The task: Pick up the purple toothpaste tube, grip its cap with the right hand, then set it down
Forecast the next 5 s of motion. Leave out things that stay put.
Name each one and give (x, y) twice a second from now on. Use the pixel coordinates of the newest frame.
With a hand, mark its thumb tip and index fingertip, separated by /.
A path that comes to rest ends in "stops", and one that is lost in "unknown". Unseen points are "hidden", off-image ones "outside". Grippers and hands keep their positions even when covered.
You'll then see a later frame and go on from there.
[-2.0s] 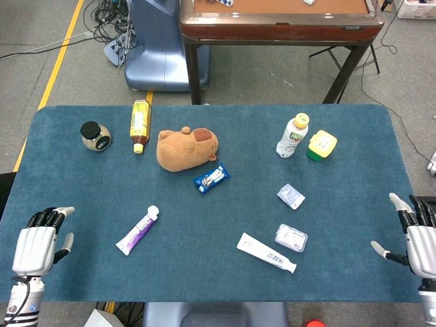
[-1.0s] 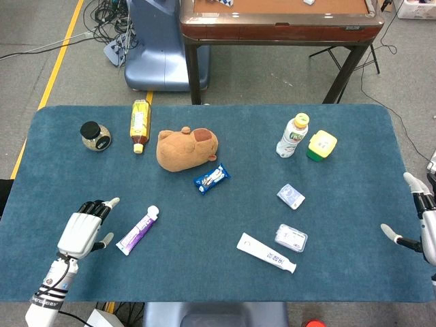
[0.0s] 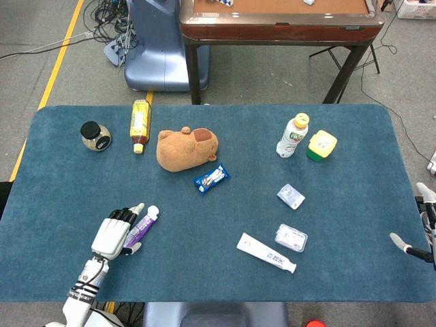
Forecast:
purple toothpaste tube: (138, 230) (137, 228) (134, 221) (134, 221) (134, 221) (134, 221) (133, 221) (142, 219) (160, 216) (169, 220) (170, 221)
left robot hand: (140, 244)/(144, 204) (136, 238)/(139, 200) (127, 226)/(134, 189) (131, 229)/(136, 208) (136, 228)/(136, 211) (138, 227)/(136, 214) (135, 225)/(134, 215) (143, 222)/(141, 214) (161, 219)/(158, 211) (171, 224)/(168, 215) (172, 225)/(170, 216)
right robot hand: (391, 234)/(418, 183) (392, 235)/(420, 185) (394, 236)/(422, 185) (396, 236)/(425, 187) (399, 238)/(429, 188) (399, 238)/(429, 188) (391, 236)/(419, 185) (352, 233)/(364, 185) (280, 234)/(265, 195) (240, 236)/(215, 203) (224, 243)/(199, 214)

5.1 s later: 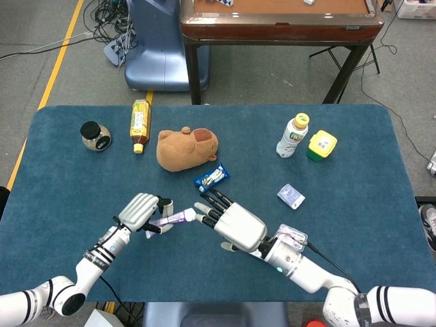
purple toothpaste tube: (170, 221) (171, 220) (169, 219) (166, 217) (165, 217) (167, 217) (170, 216) (170, 214) (169, 214) (168, 214) (167, 211)
left robot hand: (172, 225)/(170, 216) (173, 224)/(170, 216) (172, 223)/(168, 215) (166, 221)/(161, 213) (164, 221)/(161, 213) (165, 222)/(162, 214) (168, 221)/(165, 213) (169, 219)/(166, 211) (170, 219)/(166, 210) (169, 218)/(166, 210) (167, 217)/(163, 208)
right robot hand: (221, 245)/(196, 217) (213, 243)/(185, 215) (212, 240)/(184, 213) (217, 236)/(193, 208) (210, 241)/(189, 208) (198, 244)/(180, 202) (181, 242)/(169, 190) (169, 238)/(159, 184) (163, 235)/(155, 182) (162, 236)/(152, 182) (169, 235)/(159, 180)

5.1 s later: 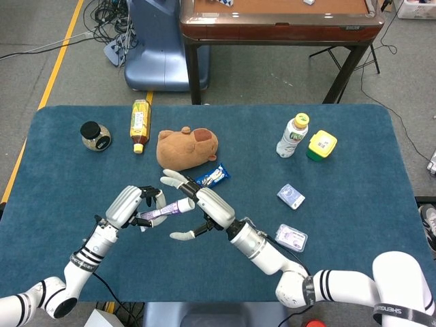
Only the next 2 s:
purple toothpaste tube: (167, 211) (162, 217) (158, 221) (155, 221) (154, 220)
left robot hand: (166, 217)/(163, 208) (162, 221)/(158, 213) (158, 225)/(159, 215) (150, 222)/(158, 207) (123, 214)/(132, 194)
right robot hand: (170, 235)/(161, 179) (196, 224)/(188, 167) (226, 217)/(220, 161) (256, 212)/(253, 158) (305, 215)/(309, 164)

